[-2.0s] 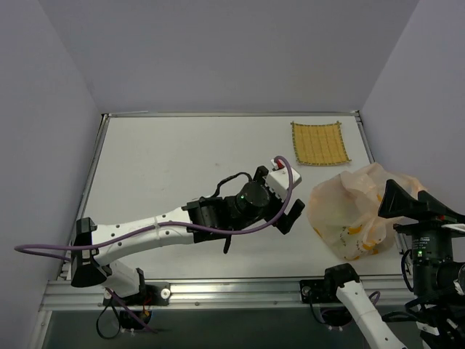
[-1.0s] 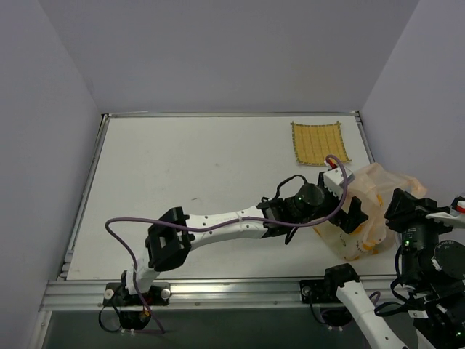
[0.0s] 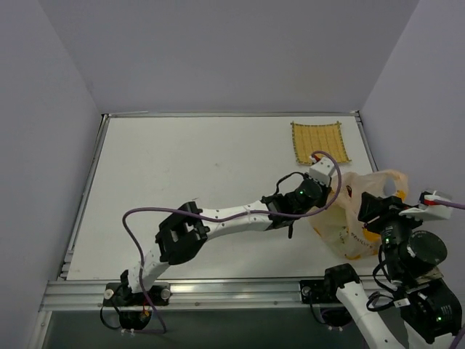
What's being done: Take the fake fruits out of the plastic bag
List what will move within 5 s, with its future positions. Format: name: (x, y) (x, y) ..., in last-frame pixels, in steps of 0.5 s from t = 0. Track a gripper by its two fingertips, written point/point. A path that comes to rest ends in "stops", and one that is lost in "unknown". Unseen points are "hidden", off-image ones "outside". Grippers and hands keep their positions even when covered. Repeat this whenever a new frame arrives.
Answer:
translucent peach plastic bag: (355, 212) (326, 192) (330, 202) (330, 208) (318, 198) (315, 188) (325, 198) (322, 202) (312, 206) stops
smooth green pear: hidden (315, 204) (314, 208) (317, 211) hidden hidden hidden hidden (305, 216) stops
bumpy green custard apple: hidden hidden (318, 219) hidden hidden (321, 209) (324, 213) (326, 214) stops
red lychee bunch with leaves: hidden (327, 195) (327, 203) (327, 201) (316, 194) (305, 185) (311, 191) (308, 195) stops
robot's left gripper: (332, 188)/(332, 188) (290, 155)/(290, 155) (264, 184)/(264, 184) (279, 214)/(279, 214) (276, 219)/(276, 219) (267, 190)/(285, 200) (300, 193)/(312, 200) (284, 201)/(294, 207) (277, 229)/(286, 235) (283, 218)/(292, 224) (294, 206)/(302, 210)
robot's right gripper: (365, 193)/(374, 196) (330, 191)/(339, 194) (320, 204)/(323, 207) (350, 203)/(352, 206) (316, 182)/(316, 182) (321, 171)/(321, 171) (332, 191)/(332, 191) (334, 201)/(334, 201) (333, 193)/(344, 209) (311, 179)/(328, 193) (306, 184)/(322, 196)

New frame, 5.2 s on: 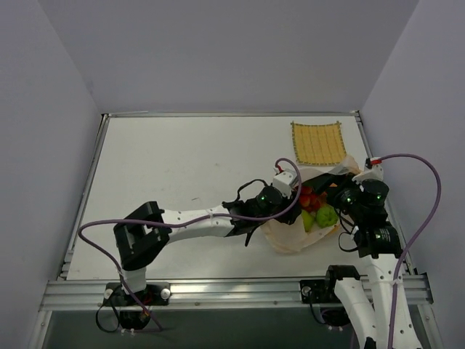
translucent peach plastic bag: (309, 206) (317, 205) (318, 200) (317, 198) (312, 201) (312, 203) (311, 205) (311, 207) (310, 210) stops
robot's left gripper: (294, 208)/(302, 212) (299, 232)/(306, 239) (293, 221)/(300, 226) (304, 209)/(309, 213) (298, 213)/(302, 215) (297, 219)/(300, 220) (295, 228)/(298, 230) (291, 227)/(294, 229) (287, 222)/(298, 227) (283, 218)/(300, 225) (280, 220)/(294, 224)
robot's right gripper: (311, 179)/(323, 187) (330, 181)/(330, 181) (310, 179)/(328, 191) (299, 185)/(314, 196) (333, 161)/(339, 165) (349, 175)/(349, 176) (335, 181)/(345, 191) (321, 187)/(330, 194) (304, 215)/(309, 219) (298, 221)/(298, 221) (295, 224)/(295, 224)

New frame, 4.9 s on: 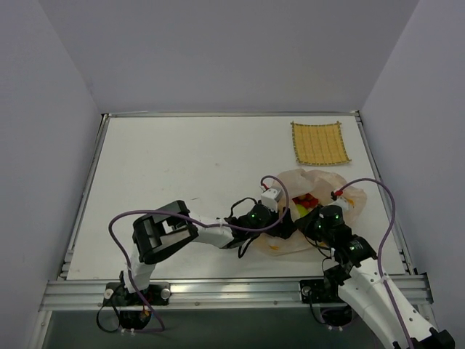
smooth green pear: (303, 212) (302, 213) (302, 213) (299, 213) (297, 214) (295, 212) (293, 209) (298, 195) (302, 168) hidden hidden
robot's left gripper: (283, 221)/(297, 226) (288, 209)/(301, 213) (288, 208)/(302, 211) (295, 210)/(295, 210) (285, 220)/(285, 220) (284, 221)/(284, 221) (284, 216)/(284, 216) (282, 212)/(282, 212) (281, 216)/(281, 216) (280, 217)/(280, 217) (273, 217)/(273, 217)
robot's right gripper: (295, 223)/(295, 223) (295, 225)/(295, 225) (293, 225)/(293, 225) (294, 224)/(296, 225) (296, 212)/(310, 220) (289, 210)/(305, 219) (292, 209)/(302, 214) (294, 202)/(304, 207) (303, 136)/(316, 142) (335, 131)/(346, 138) (328, 140)/(337, 146)

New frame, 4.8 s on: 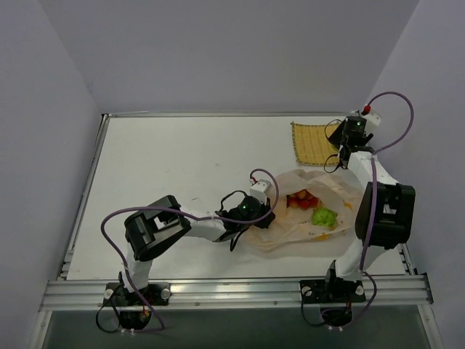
bumpy green custard apple: (324, 218) (325, 218) (325, 218) (325, 218) (325, 218) hidden hidden hidden hidden hidden (307, 212)
robot's left gripper: (275, 216)/(275, 216) (279, 208)/(279, 208) (277, 209)/(277, 209) (274, 211)/(274, 211) (274, 210)/(274, 210) (269, 207)/(269, 207) (261, 198)/(273, 203) (261, 199)/(277, 207) (264, 205)/(278, 213) (264, 204)/(278, 212) (274, 210)/(274, 210)
robot's right gripper: (336, 137)/(346, 143) (322, 139)/(332, 146) (328, 116)/(347, 130) (279, 159)/(281, 159) (283, 222)/(285, 223) (315, 207)/(325, 213) (316, 202)/(334, 214) (306, 200)/(319, 209) (318, 210)/(332, 222) (319, 210)/(333, 220) (304, 201)/(319, 212)

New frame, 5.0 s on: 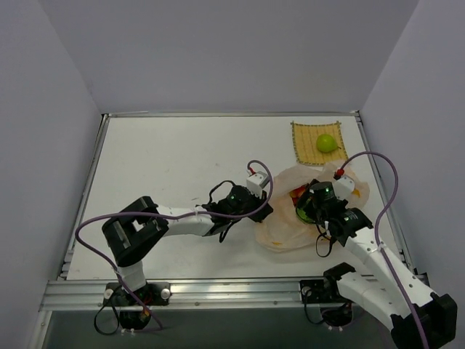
bumpy green custard apple: (307, 212) (302, 185) (305, 129) hidden hidden (309, 135) stops
robot's left gripper: (273, 210)/(273, 210) (273, 208)/(273, 208) (273, 215)/(273, 215) (273, 216)/(273, 216) (273, 216)/(273, 216) (273, 215)/(273, 215) (272, 210)/(272, 210) (271, 208)/(271, 208) (269, 207)/(274, 209) (266, 211)/(281, 217) (277, 204)/(283, 207)
robot's right gripper: (301, 202)/(316, 212) (296, 175)/(310, 184) (300, 125)/(316, 132) (301, 125)/(316, 127) (298, 128)/(318, 131) (302, 113)/(309, 115) (298, 194)/(301, 195) (300, 186)/(312, 193) (292, 189)/(307, 196) (291, 186)/(303, 192) (292, 188)/(298, 190)

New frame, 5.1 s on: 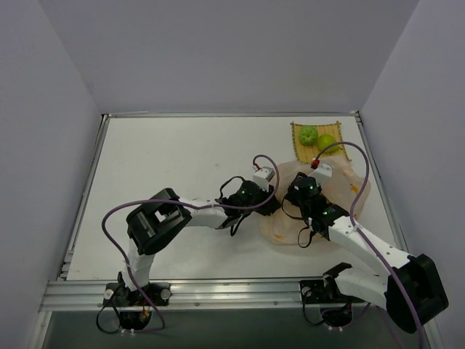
translucent peach plastic bag: (313, 201) (310, 201) (306, 198) (302, 195) (297, 202) (283, 209) (281, 210) (281, 207) (283, 207) stops
red lychee bunch with leaves: hidden hidden (302, 200) (296, 206) (281, 175) (294, 121) (307, 145) (308, 149) (310, 148) stops
robot's left gripper: (280, 204)/(281, 205) (272, 200)/(272, 200) (268, 194)/(268, 194) (267, 186)/(267, 186) (266, 199)/(266, 199) (249, 211)/(249, 211) (244, 212)/(244, 212) (245, 208)/(245, 208) (246, 210)/(246, 210) (249, 209)/(249, 209) (255, 208)/(255, 208)
robot's right gripper: (292, 189)/(298, 191) (299, 201)/(306, 203) (303, 199)/(309, 201) (298, 213)/(304, 215) (278, 184)/(283, 184) (301, 116)/(308, 119) (312, 140)/(318, 143) (309, 149)/(315, 152) (309, 142)/(315, 144) (308, 140)/(326, 149) (328, 122)/(348, 133)

